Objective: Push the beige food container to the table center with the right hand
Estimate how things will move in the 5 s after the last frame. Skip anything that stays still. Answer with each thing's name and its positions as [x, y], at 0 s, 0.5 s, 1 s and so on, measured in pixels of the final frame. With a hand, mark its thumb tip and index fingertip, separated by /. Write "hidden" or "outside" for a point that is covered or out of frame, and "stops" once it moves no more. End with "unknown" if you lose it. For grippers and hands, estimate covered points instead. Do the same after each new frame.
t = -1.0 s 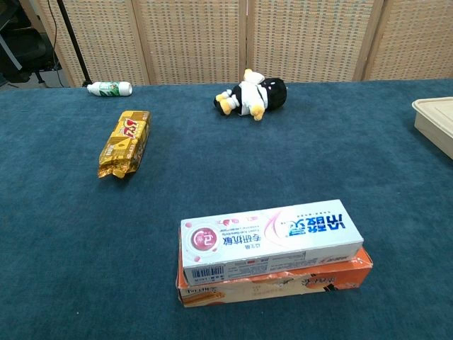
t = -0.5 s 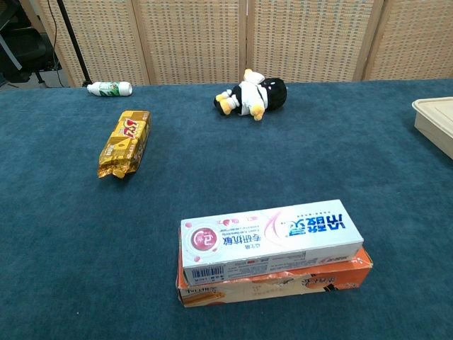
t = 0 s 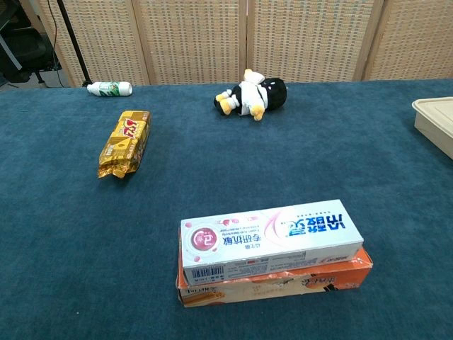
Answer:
beige food container: [452, 128] [452, 128] [452, 128] [443, 128] [417, 135] [411, 137] [411, 137] [410, 137] [379, 150] [329, 168] [294, 182]
right robot hand: outside outside outside [452, 89]/[444, 90] [452, 82]/[410, 88] [447, 69]/[386, 75] outside [452, 110]/[423, 114] [425, 116]/[381, 124] [375, 126]/[329, 133] [326, 125]/[285, 132]

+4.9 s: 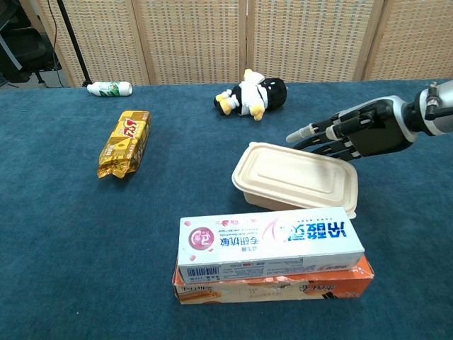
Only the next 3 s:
beige food container: [295, 181] [290, 186] [290, 186] [288, 185] [276, 183] [236, 173] [225, 172]
right robot hand: [328, 132]/[287, 140] [321, 97]/[277, 103] [412, 131]/[356, 151] [441, 173]/[394, 193] [383, 168]/[335, 191] [327, 150]/[282, 170] [341, 137]/[298, 151]

